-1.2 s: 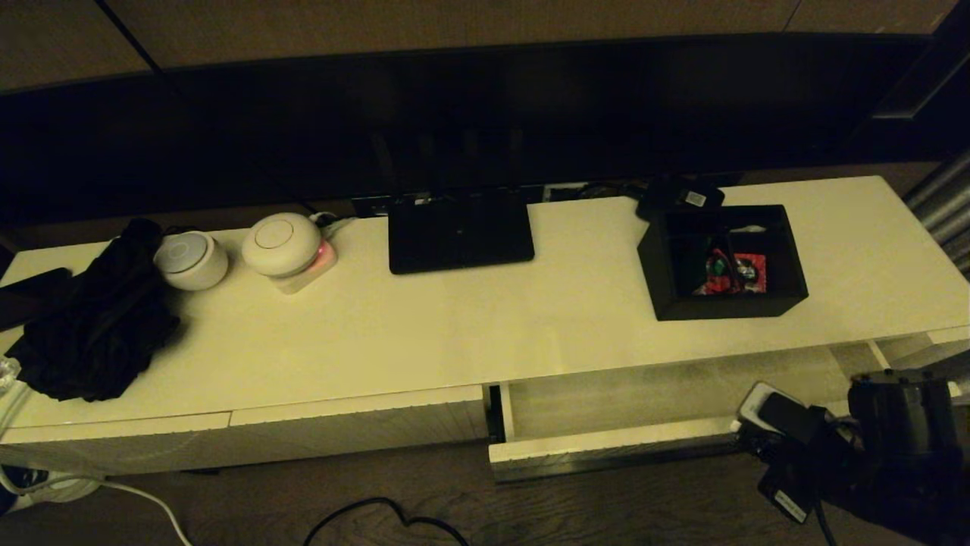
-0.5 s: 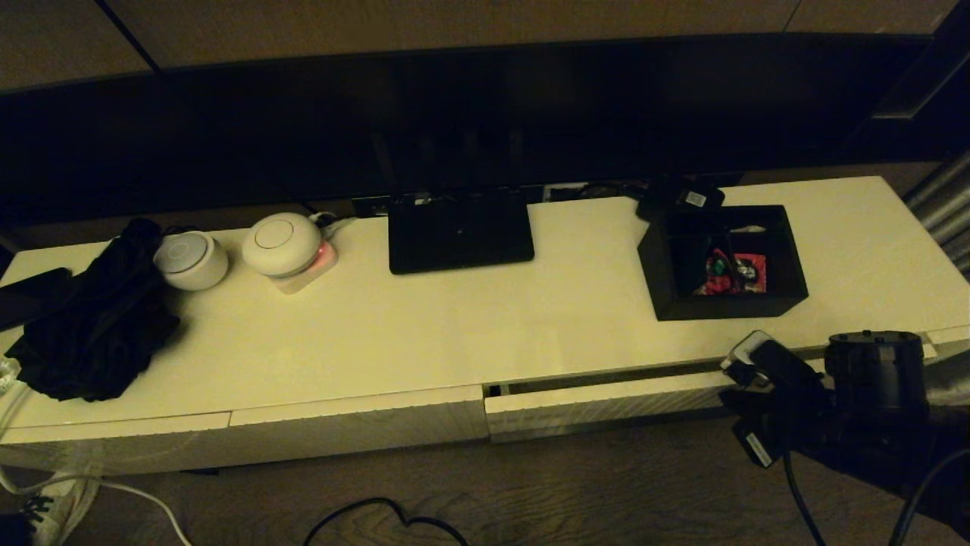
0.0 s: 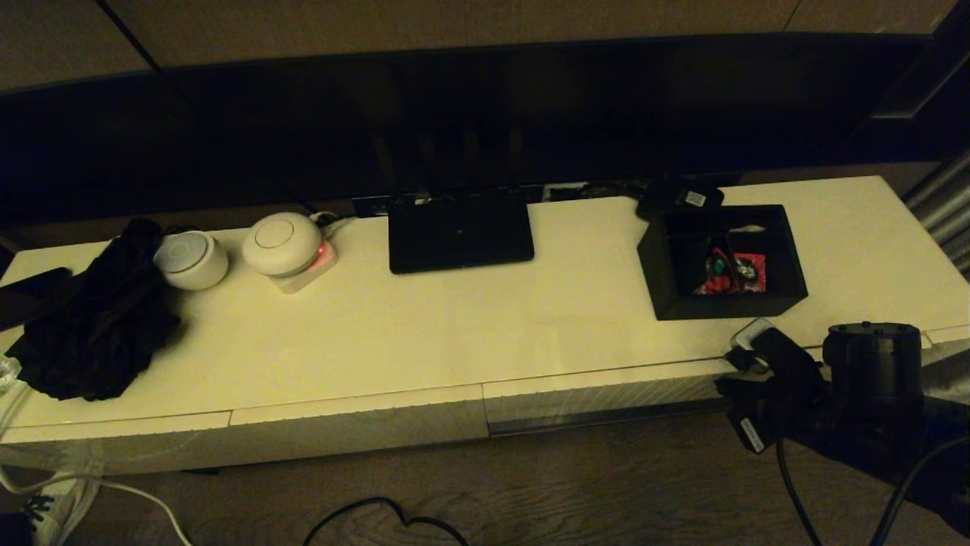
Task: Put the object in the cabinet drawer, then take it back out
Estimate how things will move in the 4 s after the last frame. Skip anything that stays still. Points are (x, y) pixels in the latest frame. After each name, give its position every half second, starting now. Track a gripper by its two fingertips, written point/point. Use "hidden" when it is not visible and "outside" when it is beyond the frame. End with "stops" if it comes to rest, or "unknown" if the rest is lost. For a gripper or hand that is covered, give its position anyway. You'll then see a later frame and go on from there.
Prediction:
robot's right gripper: (724, 378)/(725, 377) (754, 390)/(755, 389) (903, 343)/(905, 342) outside outside outside stops

